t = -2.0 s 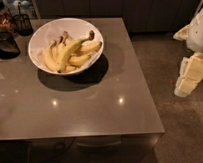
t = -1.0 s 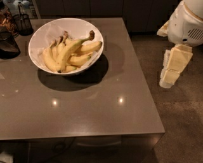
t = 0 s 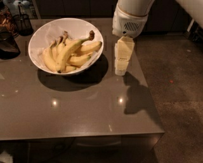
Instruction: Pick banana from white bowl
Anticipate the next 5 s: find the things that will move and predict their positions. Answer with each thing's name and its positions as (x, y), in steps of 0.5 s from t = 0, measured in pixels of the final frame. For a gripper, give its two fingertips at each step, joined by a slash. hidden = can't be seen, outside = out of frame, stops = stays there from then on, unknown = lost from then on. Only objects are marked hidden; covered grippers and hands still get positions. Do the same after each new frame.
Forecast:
robot gripper: (120, 74)/(114, 33) (115, 70)/(109, 30) (107, 61)/(99, 25) (101, 55)/(90, 20) (98, 53)/(86, 17) (94, 51)/(82, 17) (88, 50)/(77, 23) (83, 47)/(75, 30) (80, 47)/(72, 31) (79, 48)/(71, 33) (78, 49)/(71, 37)

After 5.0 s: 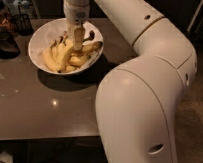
yellow banana with long stem: (70, 50) (70, 50) (70, 50) (70, 50) (69, 50) (69, 49) (71, 50) (71, 51) (72, 52) (73, 54) (74, 57)
robot gripper: (78, 49)/(71, 37) (77, 51)/(69, 38) (76, 53)/(69, 40) (77, 53)/(70, 42) (76, 53)/(70, 42) (76, 52)/(71, 42) (79, 51)/(75, 40) (80, 52)/(76, 41) (81, 53)/(78, 41) (83, 55)/(81, 42) (84, 58)/(82, 43)

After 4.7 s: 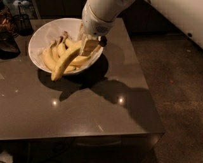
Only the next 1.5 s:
yellow banana with long stem: (74, 55) (74, 58) (73, 64) (73, 70)
robot gripper: (84, 56)/(82, 42) (85, 59)/(82, 44) (85, 67)/(83, 50) (84, 74)/(84, 55)

